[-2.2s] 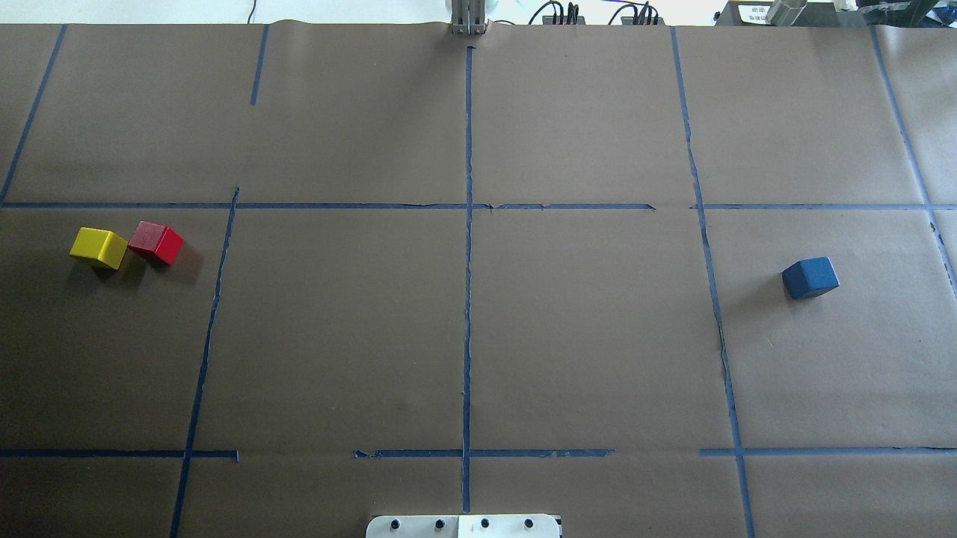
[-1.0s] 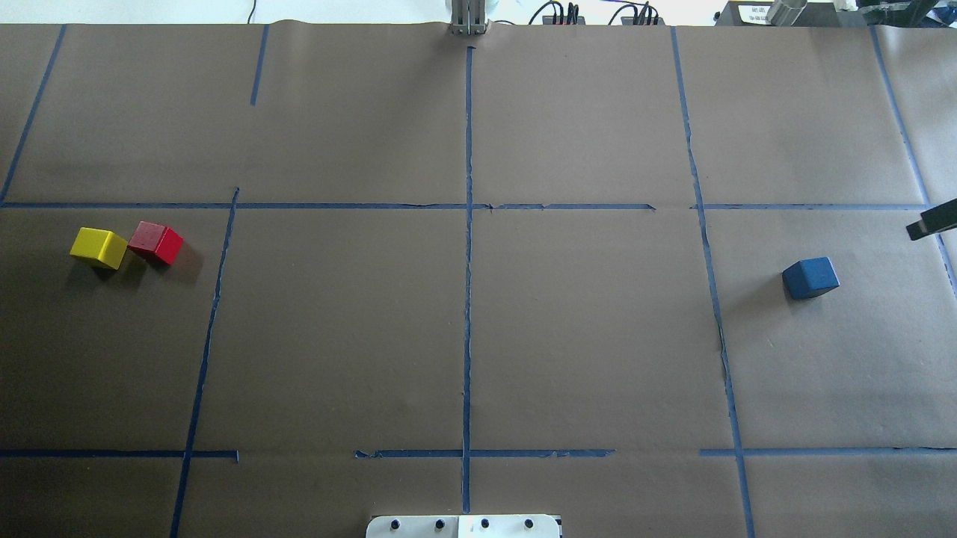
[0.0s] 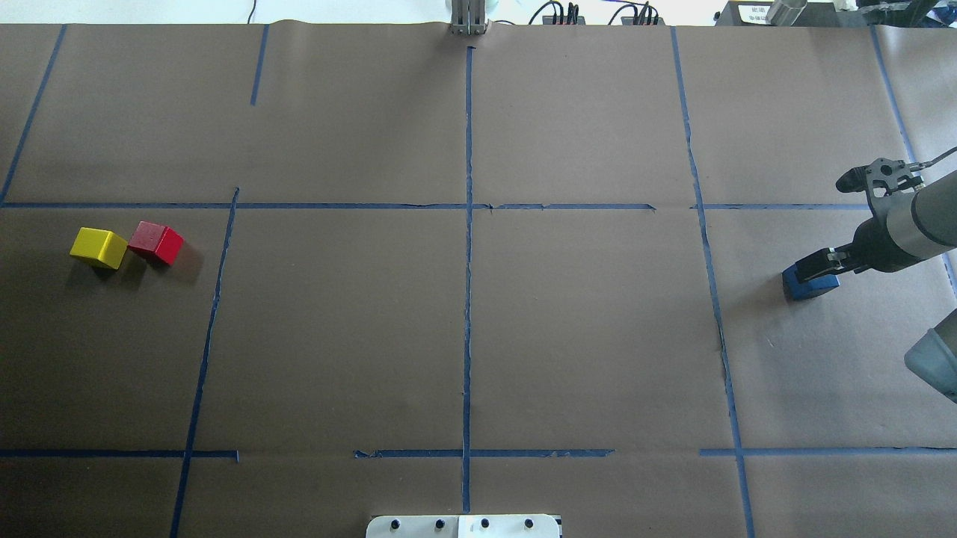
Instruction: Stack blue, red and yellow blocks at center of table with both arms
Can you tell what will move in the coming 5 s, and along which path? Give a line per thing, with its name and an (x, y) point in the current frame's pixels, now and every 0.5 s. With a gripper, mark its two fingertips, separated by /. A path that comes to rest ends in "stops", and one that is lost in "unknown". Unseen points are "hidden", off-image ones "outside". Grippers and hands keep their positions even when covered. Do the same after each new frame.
blue block: (810, 278) (809, 278) (806, 276) (738, 258) (669, 239) (588, 243) (499, 261) (469, 269) stops
robot's right gripper: (791, 281)/(841, 272) (783, 292)/(833, 282) (777, 286)/(806, 279) (756, 271)/(785, 265) (624, 241)/(655, 239) (488, 245)/(519, 247) (440, 269)/(471, 272) (450, 276)/(481, 278) (438, 272)/(488, 276) (448, 230)/(503, 236) (553, 175)/(607, 177)

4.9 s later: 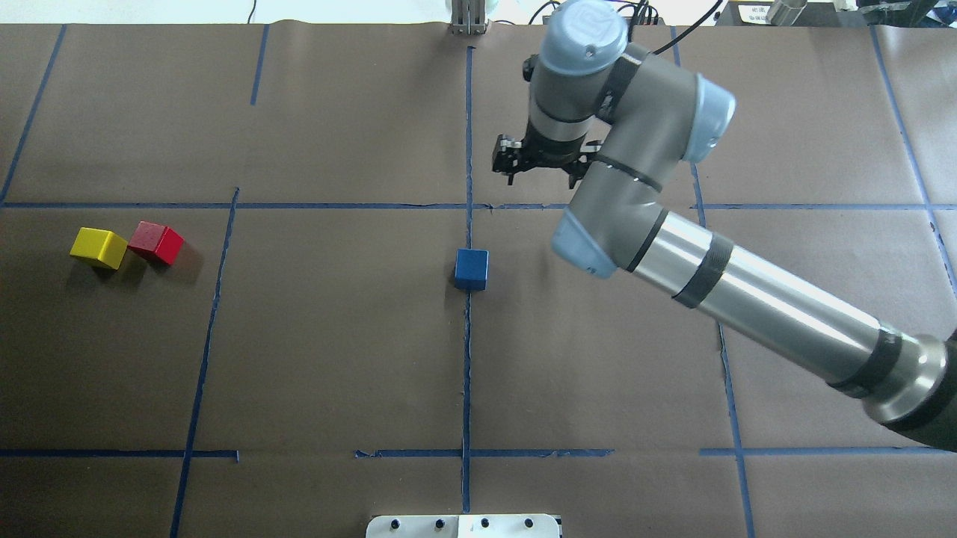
red block: (156, 242) (156, 242) (156, 242) (156, 242) (156, 242) (156, 242) (156, 242) (156, 242) (157, 243) (164, 244) (189, 227)
robot's left gripper: outside outside outside outside outside (55, 197)/(106, 211) (111, 203)/(159, 214) (139, 227)/(187, 236) (145, 239)/(193, 249) (158, 243)/(190, 249) (187, 223)/(216, 228)
robot's right gripper: (512, 187)/(567, 190) (672, 163)/(726, 158) (851, 170)/(899, 154) outside outside stops

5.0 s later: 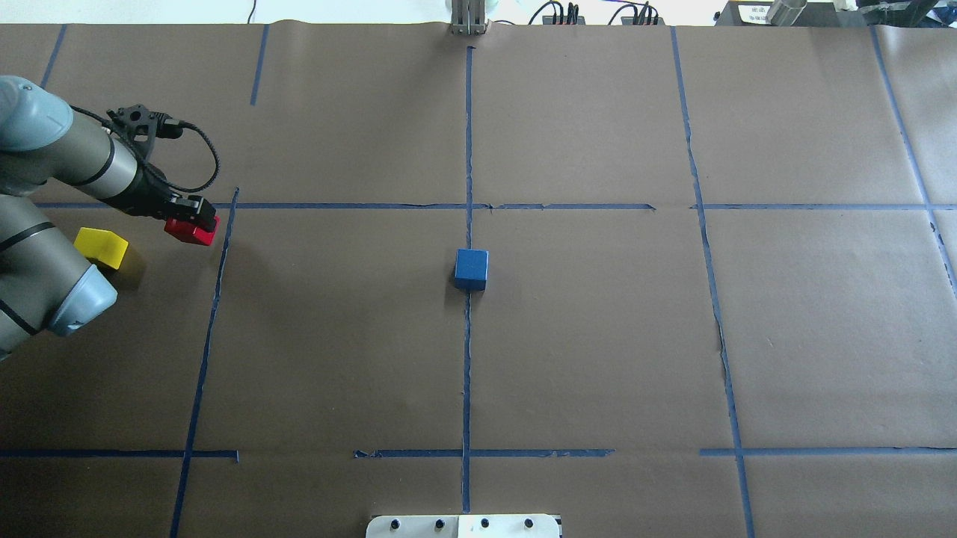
red block: (191, 226) (300, 205) (394, 234) (462, 260) (470, 260) stops
robot's left gripper: (191, 221)/(220, 226) (277, 202)/(309, 203) (395, 237)/(430, 237) (447, 261)/(481, 260) (454, 261)/(489, 260) (454, 263)/(488, 262) (456, 262)/(490, 261) (458, 261)/(492, 260) (458, 261)/(492, 260) (451, 253)/(505, 251) (428, 224)/(486, 223)

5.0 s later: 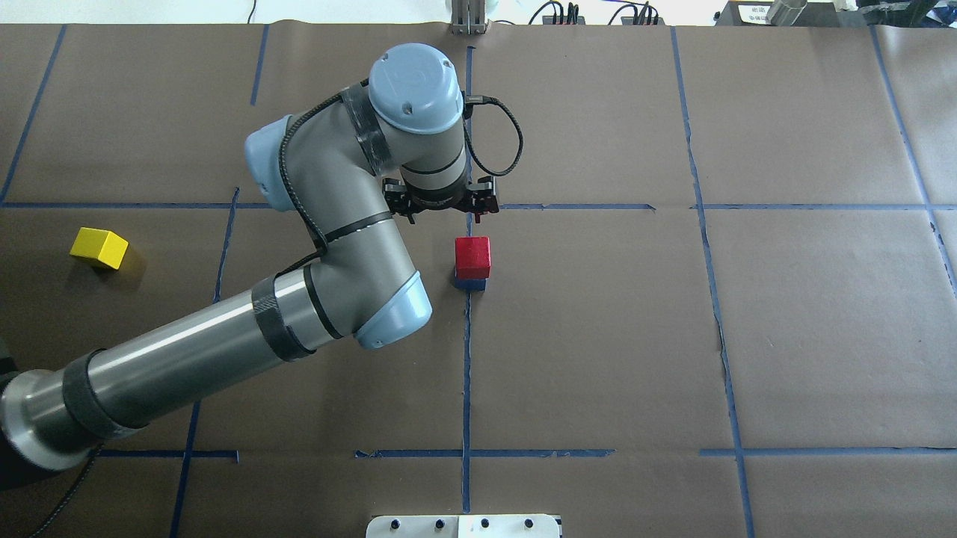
yellow block: (99, 248) (99, 248) (99, 248) (99, 248) (99, 248) (100, 248) (106, 247) (144, 231) (234, 187) (389, 202) (457, 216)
robot's left gripper: (423, 222)/(482, 221) (292, 200)/(352, 206) (107, 198)/(165, 211) (54, 229)/(106, 240) (60, 239)/(112, 245) (76, 255)/(126, 262) (103, 256)/(137, 261) (136, 233)/(166, 237) (246, 194)/(280, 198) (407, 215)/(443, 214) (461, 232)/(497, 230)

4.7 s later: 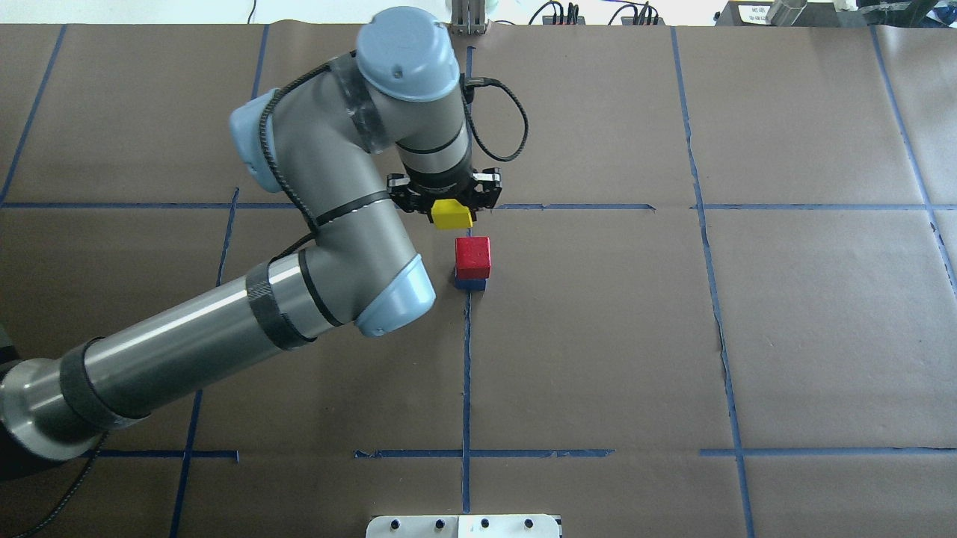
yellow block: (450, 209) (461, 221) (472, 232) (475, 240) stops
robot's left gripper: (446, 221)/(483, 219) (460, 239)/(496, 237) (460, 249)/(496, 246) (459, 254)/(495, 251) (455, 255)/(491, 252) (455, 256)/(491, 253) (458, 256)/(493, 253) (448, 251)/(499, 247) (445, 240)/(507, 235) (348, 198)/(412, 200) (118, 152)/(179, 165)

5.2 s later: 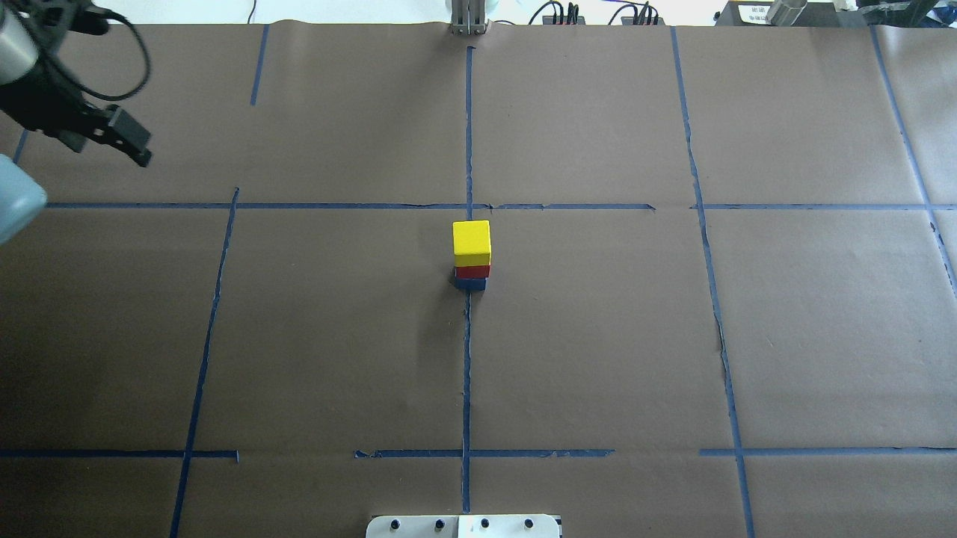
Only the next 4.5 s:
robot's left gripper: (23, 149)/(83, 163) outside outside outside stops

